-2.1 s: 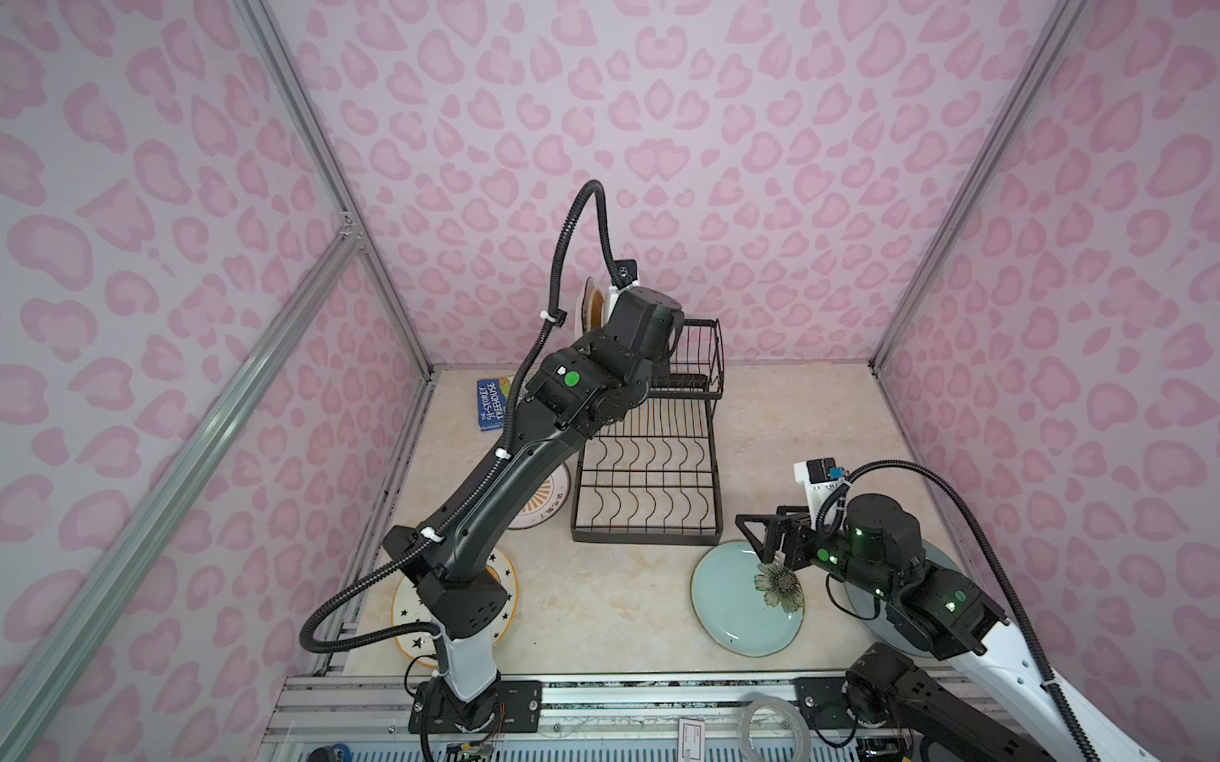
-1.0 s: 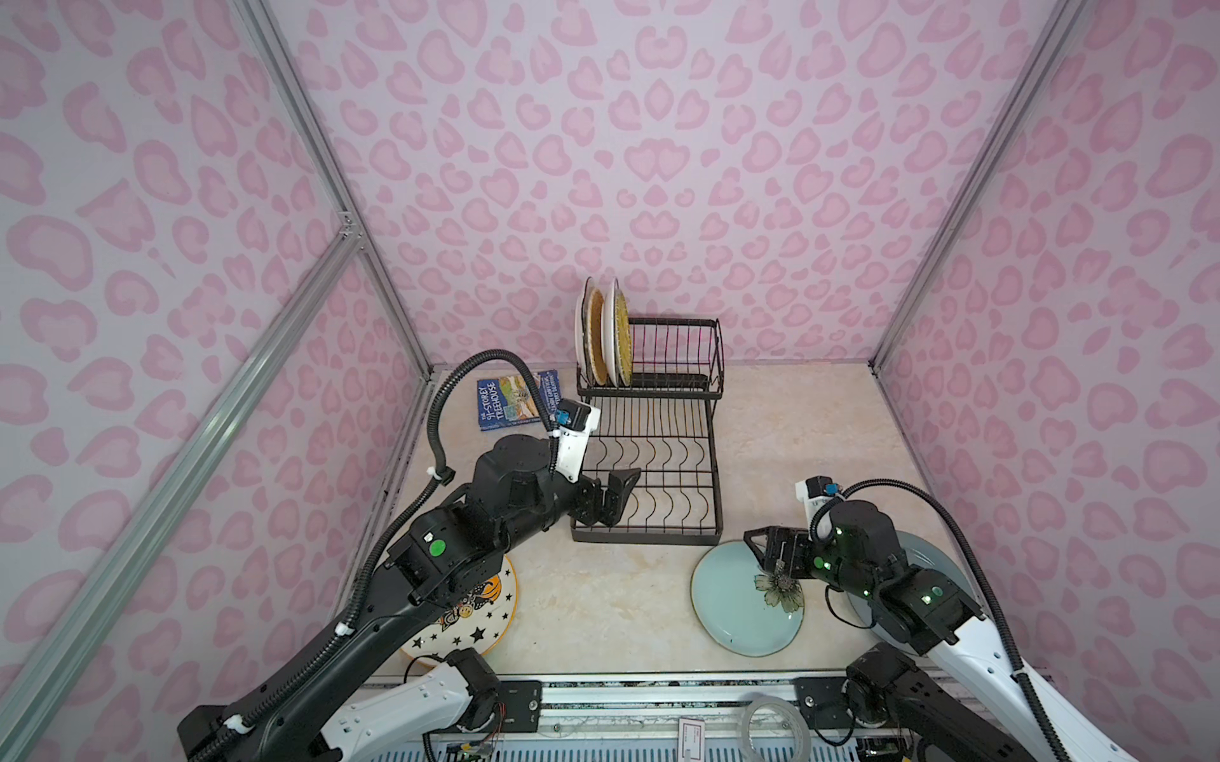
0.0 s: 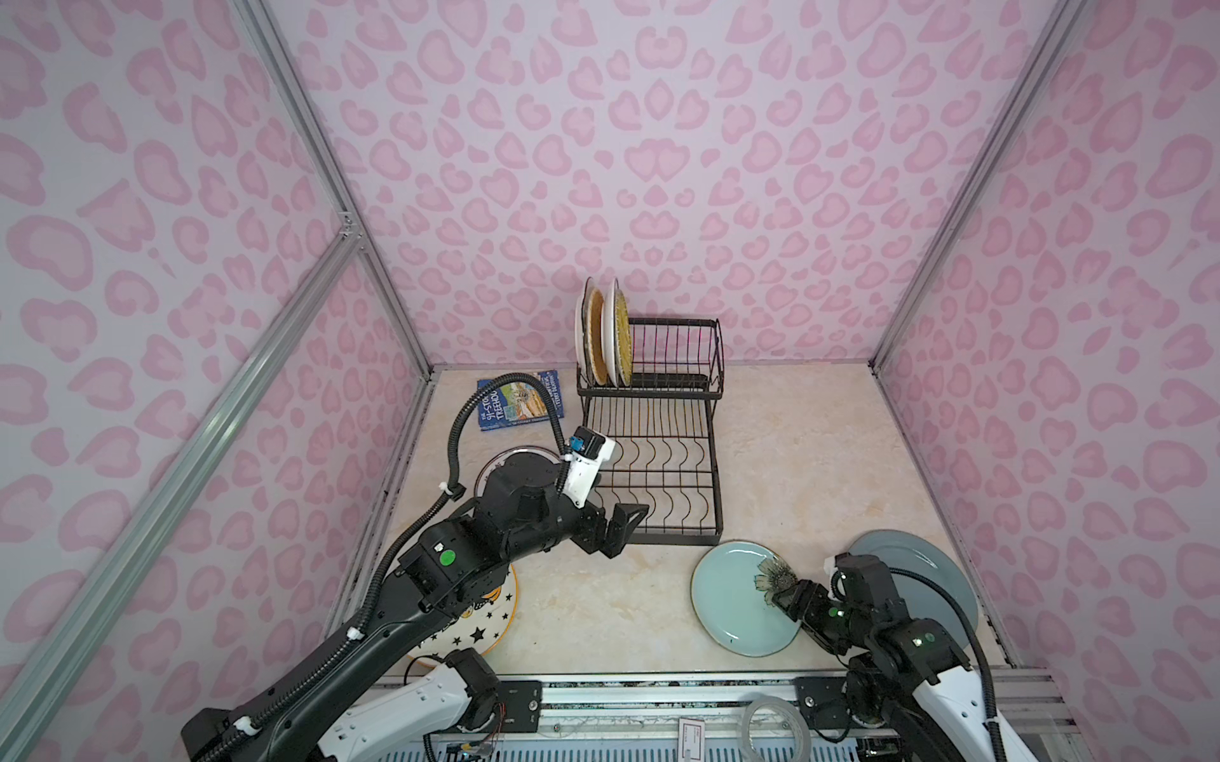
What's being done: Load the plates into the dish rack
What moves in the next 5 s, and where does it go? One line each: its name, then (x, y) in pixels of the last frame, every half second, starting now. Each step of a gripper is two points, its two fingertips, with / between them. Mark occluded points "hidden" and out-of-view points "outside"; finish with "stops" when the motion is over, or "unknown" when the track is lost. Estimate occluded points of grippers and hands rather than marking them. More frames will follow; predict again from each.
mint green plate with flower: (747, 598) (744, 598) (740, 591) (746, 588) (771, 576) (793, 535) (785, 474) (741, 463) stops
robot's left gripper: (602, 478)/(647, 509) (603, 479)/(648, 509) (604, 479)/(648, 510) (603, 479)/(648, 510) (603, 480)/(647, 512) (601, 479)/(645, 512) (604, 479)/(649, 500) (663, 507)/(700, 492) (691, 509)/(712, 489) (717, 509)/(727, 492) (734, 497)/(736, 492)
robot's right gripper: (774, 600)/(797, 622) (774, 602)/(786, 616) (780, 595)/(781, 596) (785, 592)/(787, 594) (814, 581)/(816, 584) (836, 539)/(838, 542) (840, 476)/(841, 479) (778, 472)/(779, 474) stops

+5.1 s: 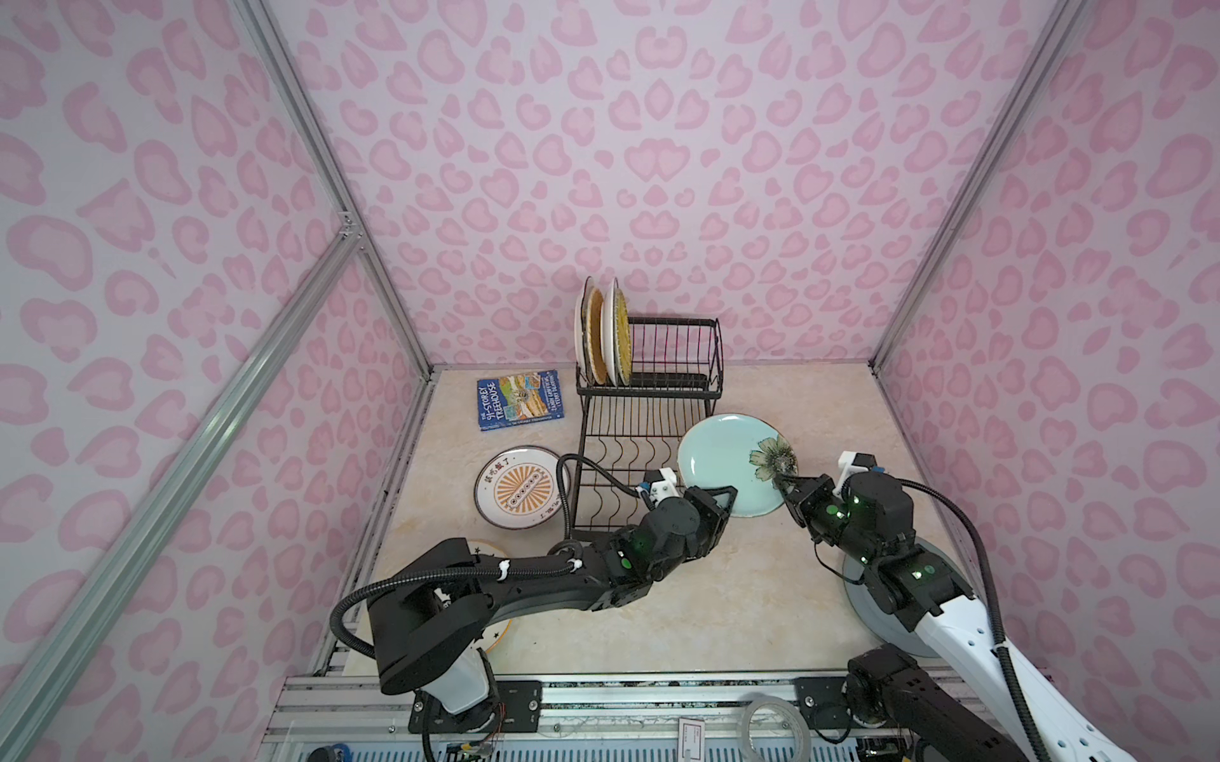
mint green plate with flower: (736, 465) (715, 453) (682, 406) (671, 317) (673, 317) (664, 322) (657, 325) (651, 324) (648, 324) stops
robot's left gripper: (734, 498)/(736, 492) (695, 522)/(701, 518) (651, 470)/(662, 469) (648, 356)/(661, 355) (642, 332)/(652, 332) (634, 335)/(643, 336) (630, 340)/(638, 342) (627, 340)/(636, 341) (626, 340)/(635, 340) (629, 346)/(637, 346) (629, 351)/(637, 350)
robot's right gripper: (776, 478)/(777, 480) (762, 440)/(788, 462) (737, 434)/(762, 440) (730, 455)/(751, 451) (727, 466)/(747, 460) (727, 481)/(749, 477) (721, 487)/(745, 484) stops

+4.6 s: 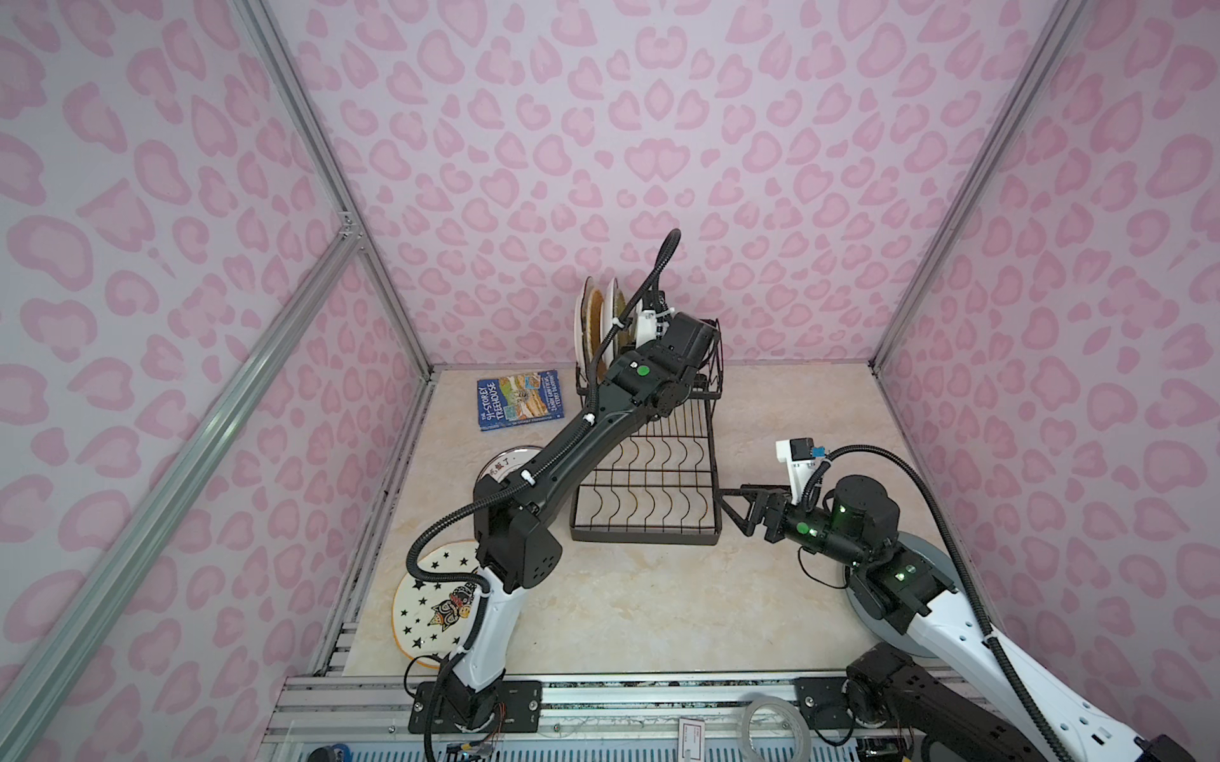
robot's left gripper: (629, 346)/(637, 346) (628, 351)/(636, 351) (626, 353)/(641, 351) (624, 346)/(642, 344) (623, 343)/(645, 339) (619, 339)/(642, 335) (599, 341)/(627, 336) (565, 372)/(626, 369) (575, 414)/(632, 433) (601, 460)/(646, 492) (611, 465)/(654, 498)
robot's right gripper: (715, 493)/(739, 489) (715, 494)/(739, 490) (715, 496)/(740, 493) (715, 497)/(739, 494) (713, 496)/(737, 493) (712, 496)/(735, 493) (714, 493)/(738, 491) (721, 495)/(749, 495) (722, 493)/(754, 497) (757, 499)/(800, 516) (805, 509)/(849, 542)

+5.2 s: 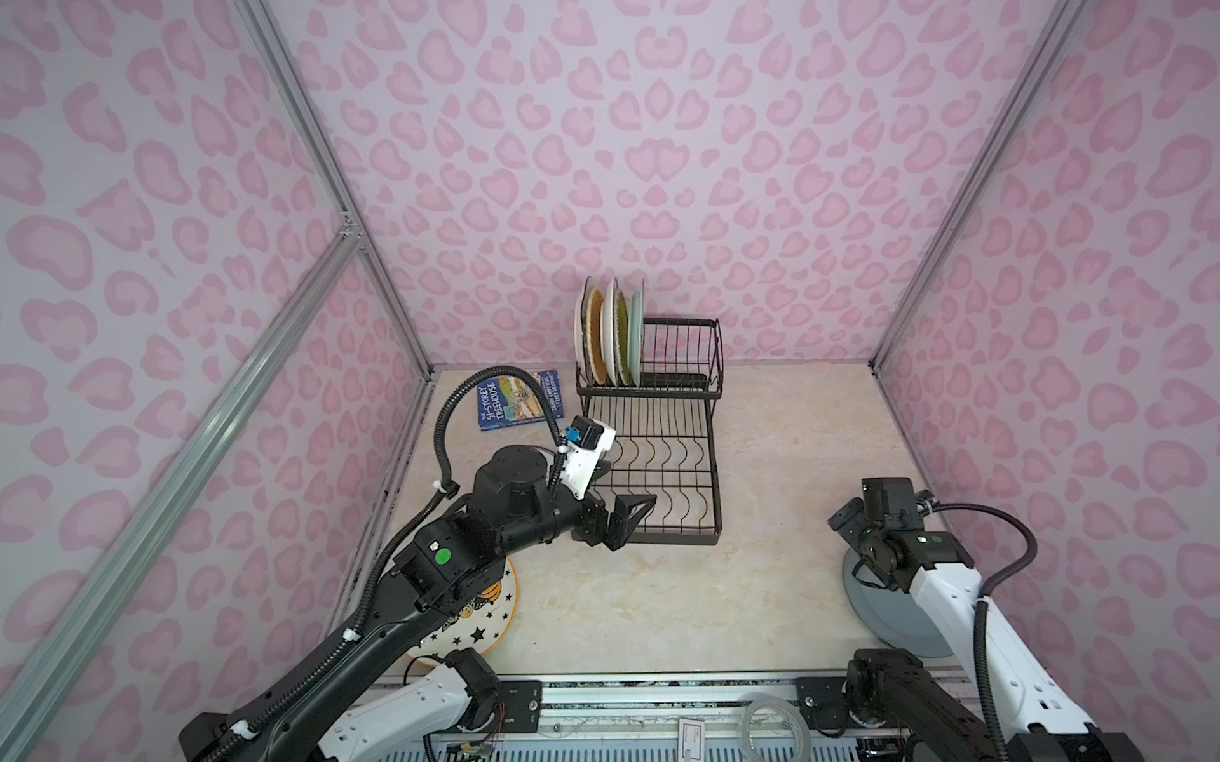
plain blue-gray plate: (911, 592) (910, 592) (902, 580) (884, 548) (865, 517) (849, 495) (842, 486) (840, 480) stops
robot's right gripper: (845, 519)/(886, 562) (934, 579)/(957, 637) (942, 609)/(956, 667) (915, 584)/(935, 636) (868, 527)/(890, 565) (860, 511)/(874, 545) (853, 513)/(858, 534) (854, 518)/(854, 521) (853, 518)/(852, 520) stops

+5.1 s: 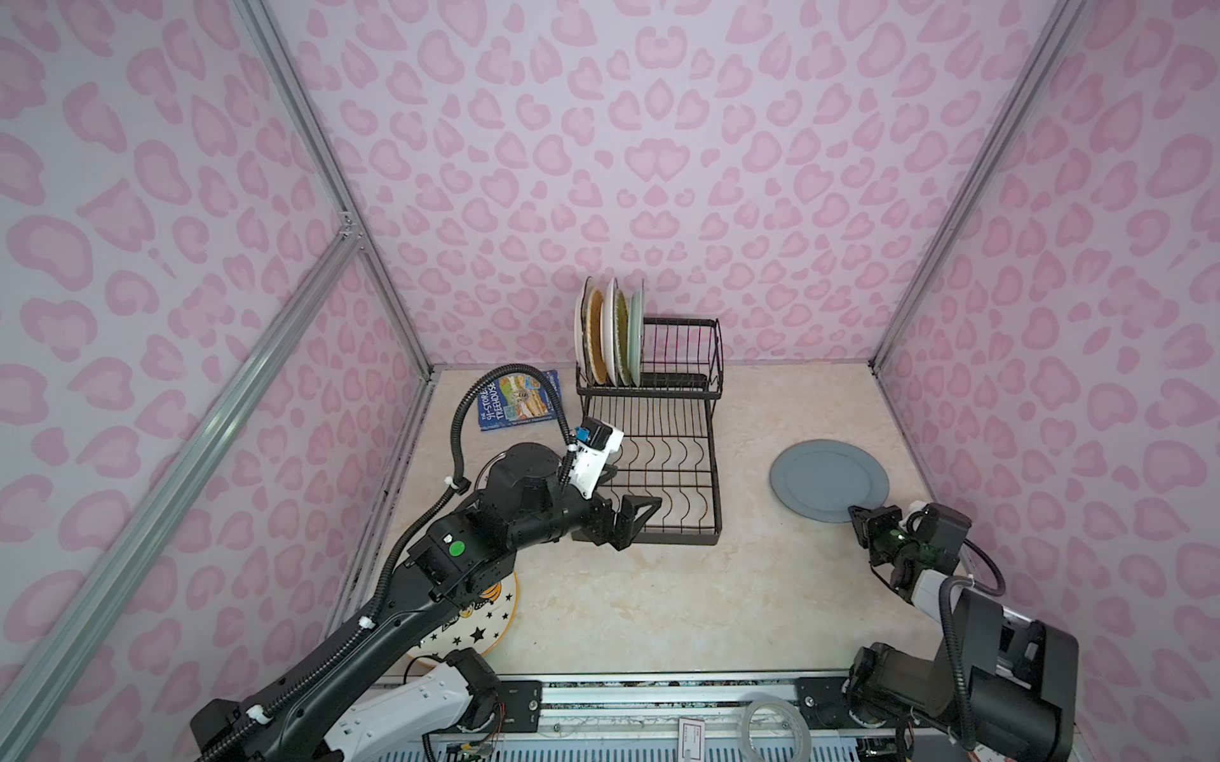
plain blue-gray plate: (829, 480) (831, 465) (809, 459) (784, 466) (775, 470) (777, 467) (775, 464) (755, 475) (726, 490) (693, 461) (670, 403)
robot's left gripper: (618, 471)/(660, 502) (629, 478)/(670, 503) (670, 501)/(706, 502) (706, 514)/(736, 500) (733, 506)/(748, 494) (744, 499)/(749, 494) (740, 495)/(742, 492) (727, 504)/(729, 502) (693, 526)/(696, 525) (642, 496)/(645, 495) (626, 433)/(630, 432)
robot's right gripper: (851, 509)/(852, 511) (855, 495)/(855, 498) (833, 490)/(833, 492) (813, 498)/(813, 500) (805, 502)/(805, 504) (805, 502)/(805, 504) (803, 499)/(803, 503) (806, 480)/(809, 504) (805, 457)/(813, 486) (773, 437)/(790, 460) (736, 451)/(754, 457)

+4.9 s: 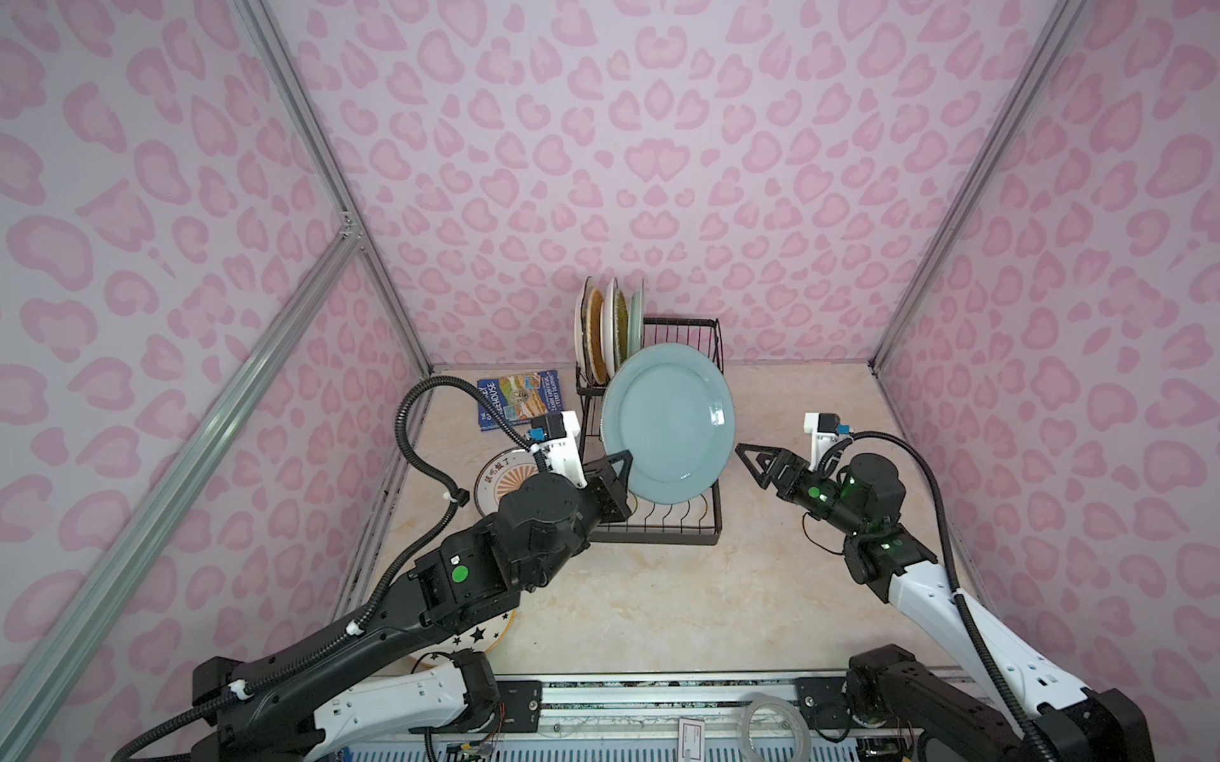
plain blue-gray plate: (667, 423) (679, 349) (677, 314) (671, 314) (670, 320) (670, 317) (663, 314) (663, 320) (662, 327) stops
robot's left gripper: (627, 455)/(631, 454) (640, 376)/(645, 375) (662, 319)/(668, 319) (652, 304)/(657, 304) (667, 297)/(671, 298) (679, 290)/(683, 291) (670, 285)/(674, 287) (665, 292)/(670, 294) (666, 306)/(670, 308) (657, 318)/(661, 319) (651, 323)/(657, 324)
robot's right gripper: (739, 446)/(758, 456) (735, 468)/(754, 464) (723, 481)/(744, 471) (714, 485)/(734, 473) (711, 488)/(732, 474) (709, 488)/(731, 474) (707, 488)/(729, 475) (707, 488)/(729, 474) (705, 490)/(728, 475) (698, 497)/(719, 479) (695, 499)/(717, 480)

